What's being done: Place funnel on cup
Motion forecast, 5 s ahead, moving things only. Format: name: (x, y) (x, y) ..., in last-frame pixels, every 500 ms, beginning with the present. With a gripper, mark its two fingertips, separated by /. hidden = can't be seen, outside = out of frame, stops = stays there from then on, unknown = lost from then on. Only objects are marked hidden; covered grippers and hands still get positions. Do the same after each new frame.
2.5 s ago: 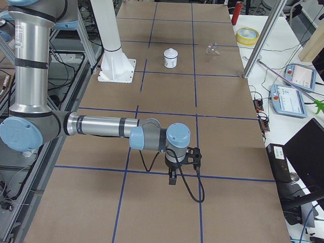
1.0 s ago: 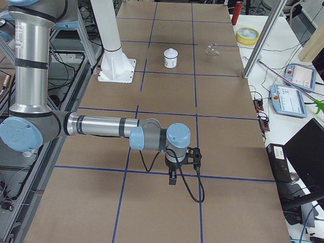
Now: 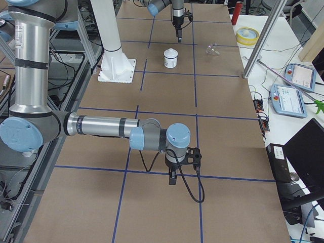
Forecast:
white round lid: (171, 52) (171, 52) (171, 52) (171, 52) (171, 52) (171, 52) (171, 52) (171, 49) (172, 43) (172, 38) (173, 43)
robot's left gripper: (176, 40)/(178, 45) (172, 46)/(174, 52) (171, 49)/(172, 55) (170, 50)/(172, 55) (169, 51)/(170, 55) (168, 51)/(169, 55) (168, 51)/(169, 55) (169, 51)/(169, 54) (170, 44)/(171, 47) (169, 36)/(170, 38) (171, 43)/(171, 46)

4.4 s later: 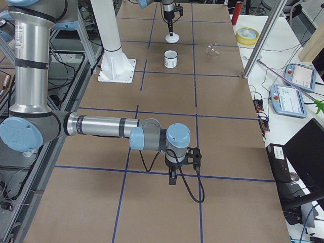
white round lid: (172, 37) (173, 42) (174, 48) stops
robot's left gripper: (170, 36)/(170, 38) (171, 42)/(171, 44) (172, 47)/(172, 49) (172, 47)/(172, 50) (172, 46)/(172, 50) (178, 39)/(179, 43) (187, 37)/(193, 36) (199, 44)/(208, 41) (208, 46)/(216, 41) (209, 48)/(217, 43) (211, 48)/(217, 44)

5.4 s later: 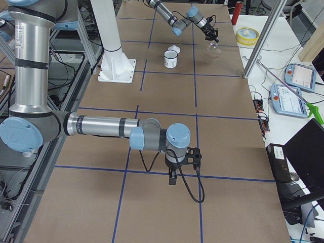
clear funnel: (213, 47) (204, 41) (195, 36) (183, 35) (171, 37) (172, 42) (171, 46) (169, 49) (169, 50) (170, 51) (170, 53)
robot's left gripper: (216, 44)/(216, 44) (218, 37)/(219, 36) (205, 32)/(206, 32) (183, 36)/(183, 36) (175, 40)/(175, 40) (176, 45)/(176, 46) (176, 51)/(176, 51) (172, 54)/(172, 55) (172, 57)/(172, 58) (172, 58)/(172, 58) (172, 55)/(174, 59)

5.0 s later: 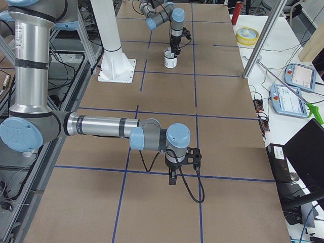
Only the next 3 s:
robot's left gripper: (172, 55)/(174, 59) (178, 34)/(180, 40) (190, 6)/(188, 13) outside outside/(174, 1) stops

